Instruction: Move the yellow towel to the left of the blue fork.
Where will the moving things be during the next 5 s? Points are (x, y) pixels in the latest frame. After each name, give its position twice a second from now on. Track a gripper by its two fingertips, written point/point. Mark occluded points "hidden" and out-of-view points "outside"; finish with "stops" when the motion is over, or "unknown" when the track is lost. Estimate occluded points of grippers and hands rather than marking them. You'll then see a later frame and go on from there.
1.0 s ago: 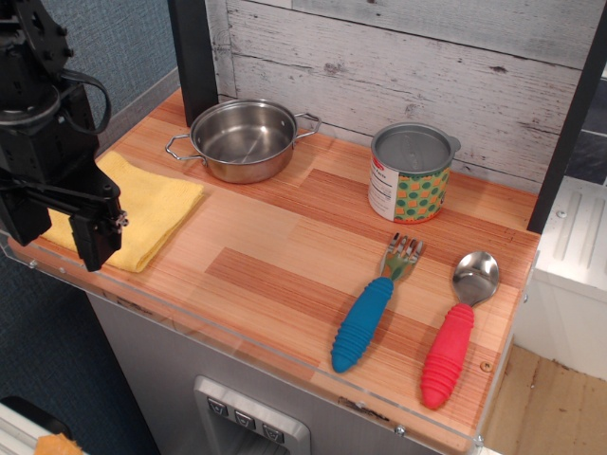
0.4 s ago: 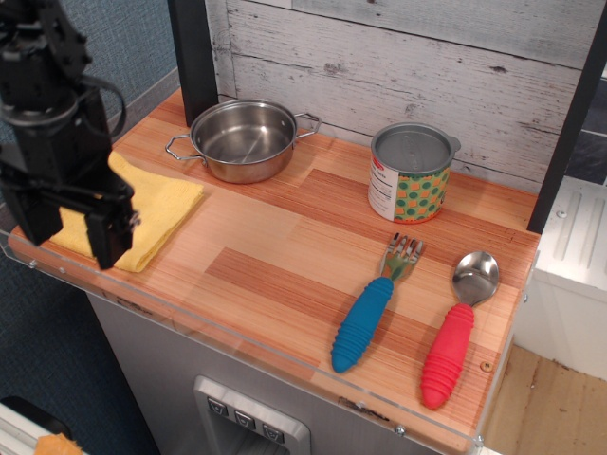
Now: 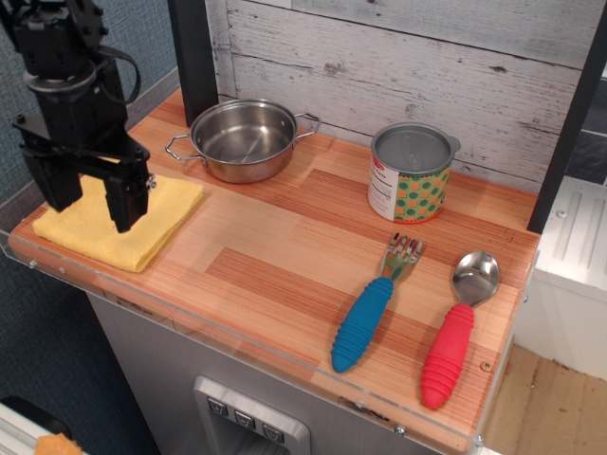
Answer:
yellow towel: (120, 211) (120, 211) (120, 211) (120, 211) (120, 211) (135, 214) (160, 217) (179, 223) (206, 233) (235, 243) (269, 246)
black robot gripper: (64, 209)/(122, 230) (89, 194)/(119, 206) (100, 208)/(108, 210) (111, 213)/(119, 216) (117, 217)/(124, 220) (132, 219)/(140, 222) (156, 223)/(165, 226) (176, 229)/(185, 232) (202, 238)/(211, 242) (231, 248)/(240, 251) (266, 250)/(275, 254)

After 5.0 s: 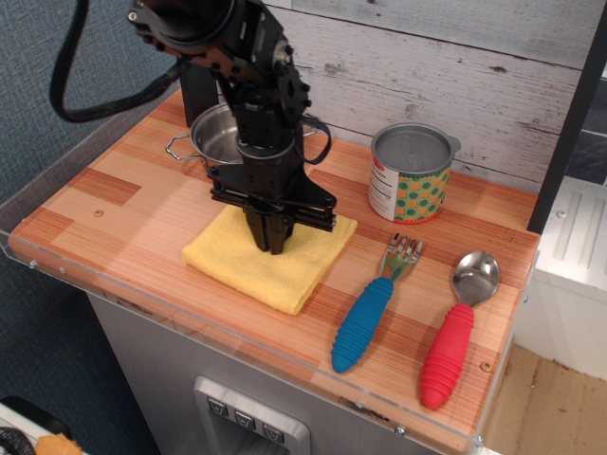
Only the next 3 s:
yellow towel: (269, 246) (274, 257) (267, 274) (252, 273) (229, 271) (224, 267) (223, 266)
black robot gripper: (266, 250)/(275, 254) (270, 261)/(280, 264) (261, 279)/(271, 282) (246, 276)/(257, 279) (221, 271)/(232, 274) (199, 239)/(253, 250) (189, 207)/(257, 219)

